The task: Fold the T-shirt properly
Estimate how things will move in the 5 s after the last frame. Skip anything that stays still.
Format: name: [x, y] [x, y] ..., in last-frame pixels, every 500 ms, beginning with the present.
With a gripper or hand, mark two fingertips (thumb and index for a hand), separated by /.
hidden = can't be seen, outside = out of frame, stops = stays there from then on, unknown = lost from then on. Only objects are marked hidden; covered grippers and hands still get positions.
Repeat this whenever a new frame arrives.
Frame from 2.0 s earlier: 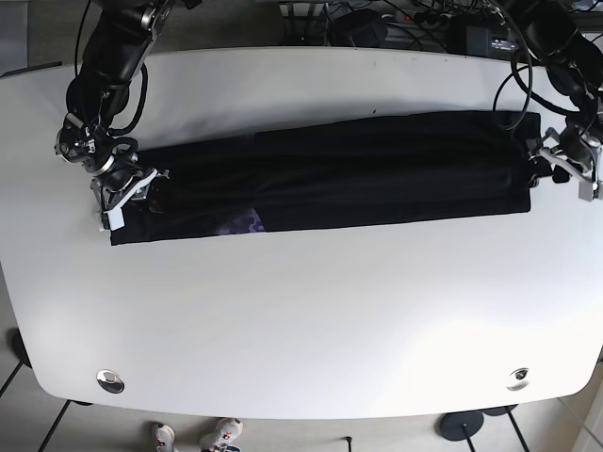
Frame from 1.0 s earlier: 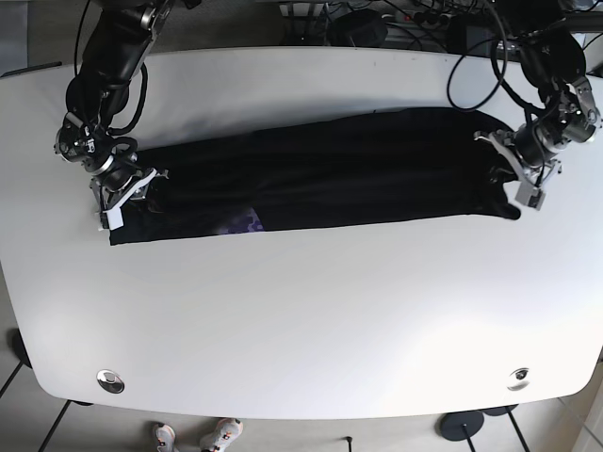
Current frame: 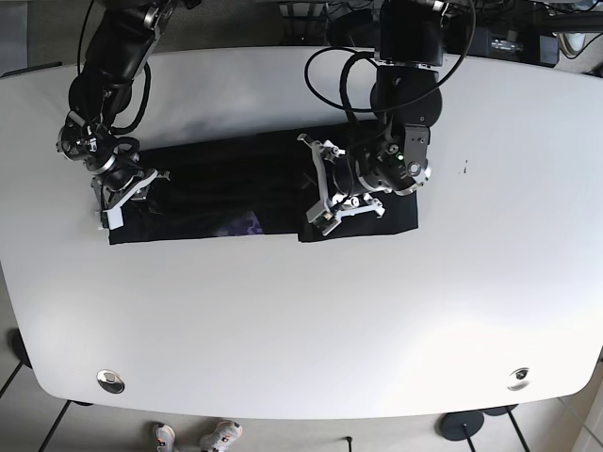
black T-shirt with sun print: [269, 185] [269, 185] [270, 185] [271, 185] [270, 184] [274, 185] [271, 186] [267, 191] [292, 194] [302, 196] [324, 197]
navy T-shirt with white stripes: hidden hidden hidden hidden hidden hidden [282, 447] hidden [261, 437] hidden hidden
robot's left gripper: [314, 203]/[301, 191] [271, 229]/[246, 200] [372, 210]/[372, 210] [320, 216]/[319, 215] [406, 191]/[406, 191] [413, 193]/[412, 193] [411, 194]/[411, 194] [371, 198]/[370, 198] [365, 202]/[365, 202] [365, 202]/[365, 202] [378, 204]/[377, 204]
robot's right gripper: [161, 206]/[152, 206] [162, 207]/[153, 207] [164, 208]/[156, 208] [161, 209]/[152, 209] [105, 219]/[80, 209] [149, 200]/[127, 191] [138, 208]/[134, 207] [200, 221]/[195, 223] [291, 213]/[286, 215] [336, 214]/[331, 217] [364, 216]/[319, 247]

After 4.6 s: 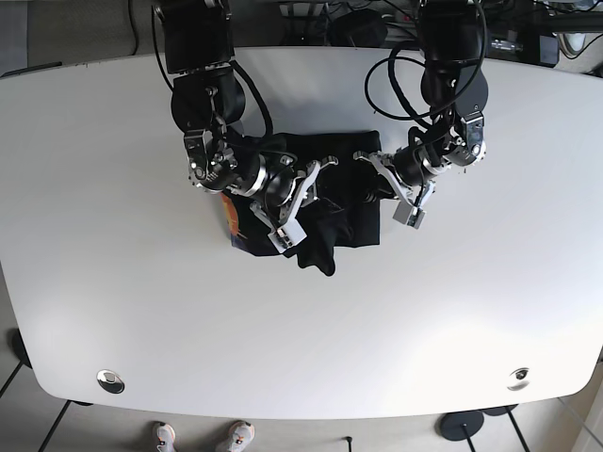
black T-shirt with sun print: [303, 197] [329, 197] [345, 198] [345, 198] [369, 190] [373, 185] [375, 183] [362, 183] [362, 183] [365, 190] [367, 194]
robot's left gripper: [365, 202]/[365, 202] [396, 207]/[396, 207] [512, 185]/[512, 185] [530, 159]/[530, 159] [527, 141]/[527, 141] [481, 186]/[481, 186] [421, 181]/[421, 181] [461, 165]/[461, 165] [393, 185]/[393, 185] [432, 168]/[432, 168] [442, 165]/[442, 165]
robot's right gripper: [337, 210]/[331, 213] [356, 208]/[311, 242] [383, 154]/[352, 198] [405, 164]/[387, 195] [442, 169]/[440, 173] [428, 195]/[390, 238] [342, 224]/[335, 229] [310, 225]/[302, 228] [311, 234]/[303, 238] [293, 221]/[287, 224] [293, 256]/[286, 260]

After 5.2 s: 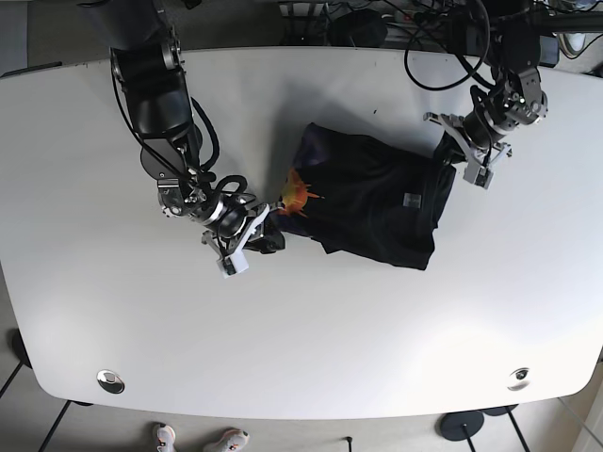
black T-shirt with sun print: [366, 195] [353, 215] [351, 216] [352, 214] [358, 214] [392, 213] [519, 194] [590, 167] [594, 147] [594, 147] [592, 155]
robot's left gripper: [442, 173]/[442, 173] [419, 257]/[418, 257] [389, 242]/[389, 242] [383, 193]/[383, 193] [406, 256]/[378, 250] [395, 247]/[356, 240] [559, 228]/[528, 219] outside/[598, 169] [568, 243]/[533, 234] [450, 235]/[407, 225] [399, 162]/[355, 148]
robot's right gripper: [280, 247]/[273, 249] [287, 186]/[281, 190] [324, 203]/[317, 208] [284, 207]/[278, 210] [278, 208]/[271, 211] [224, 225]/[216, 227] [225, 227]/[218, 229] [230, 225]/[222, 228] [214, 218]/[207, 221] [205, 222]/[197, 225] [145, 171]/[137, 172]

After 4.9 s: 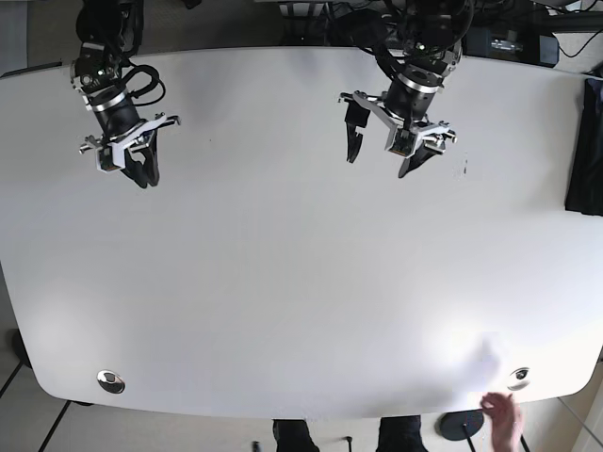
black T-shirt with sun print: [594, 147] [585, 186] [513, 302] [415, 441] hidden hidden hidden hidden hidden hidden hidden
navy T-shirt with white stripes: [255, 448] hidden hidden [207, 443] [198, 437] hidden hidden [318, 258] stops
human hand: [482, 407]/[486, 396] [547, 312]/[538, 314] [585, 255]/[569, 265] outside outside outside outside outside outside outside outside
robot's left gripper: [403, 182]/[359, 167] [413, 85]/[369, 75] outside outside outside [406, 3]/outside [404, 6]/[377, 2] outside [462, 1]/outside [513, 61]/[476, 66] [522, 87]/[473, 95]
robot's right gripper: [154, 186]/[146, 188] [147, 94]/[139, 96] outside outside outside [216, 13]/[209, 13] [213, 4]/[207, 4] outside outside [162, 84]/[153, 86] [241, 197]/[200, 221]

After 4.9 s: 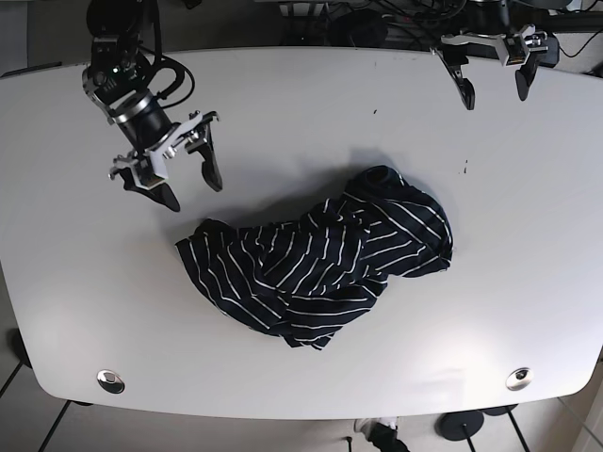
navy T-shirt with white stripes: [318, 258] [318, 258] [318, 258] [318, 259] [315, 258] [294, 260] [260, 292] [243, 334] [244, 337] [241, 337] [275, 354]
robot's left gripper: [522, 84]/[474, 92] [534, 84]/[487, 93] [545, 86]/[498, 97] [541, 80]/[496, 91] [541, 80]/[496, 91] [511, 103]/[464, 111] [452, 142]/[403, 141] [473, 250]/[424, 246] [375, 276]/[335, 261] [323, 279]/[312, 276] [399, 328]/[397, 327]
robot's right gripper: [214, 186]/[178, 202] [372, 171]/[349, 216] [401, 155]/[387, 195] [387, 157]/[373, 194] [374, 187]/[371, 192] [329, 194]/[327, 197] [207, 372]/[204, 374] outside outside outside outside

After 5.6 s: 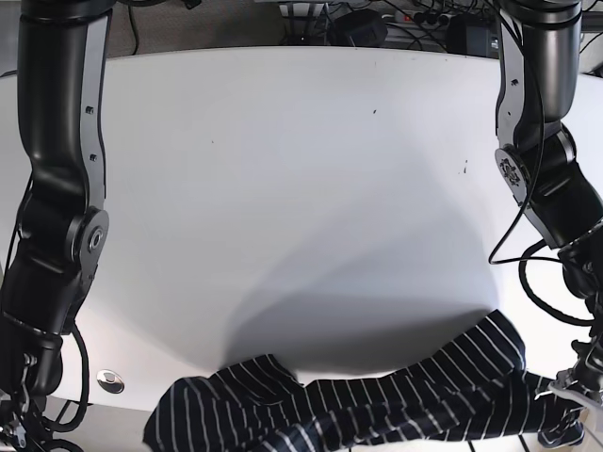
navy T-shirt with white stripes: [358, 404] [396, 330] [407, 317] [408, 315] [410, 312] [419, 299] [431, 263] [407, 246] [341, 270] [305, 371] [310, 374]
robot's left gripper: [567, 432]/[565, 432] [545, 262]/[543, 262] [558, 225]/[556, 225] [555, 217]/[553, 217] [556, 209]/[554, 209] [544, 182]/[542, 182] [570, 117]/[568, 117] [570, 136]/[568, 136] [547, 254]/[545, 253] [509, 449]/[507, 449] outside
robot's right gripper: outside [155, 343]/[142, 343] [244, 300]/[205, 296] [264, 303]/[229, 295] [243, 309]/[241, 308] [243, 312]/[202, 299] [291, 294]/[247, 293] [260, 282]/[257, 283] [119, 259]/[116, 259] [98, 440]/[95, 439] outside

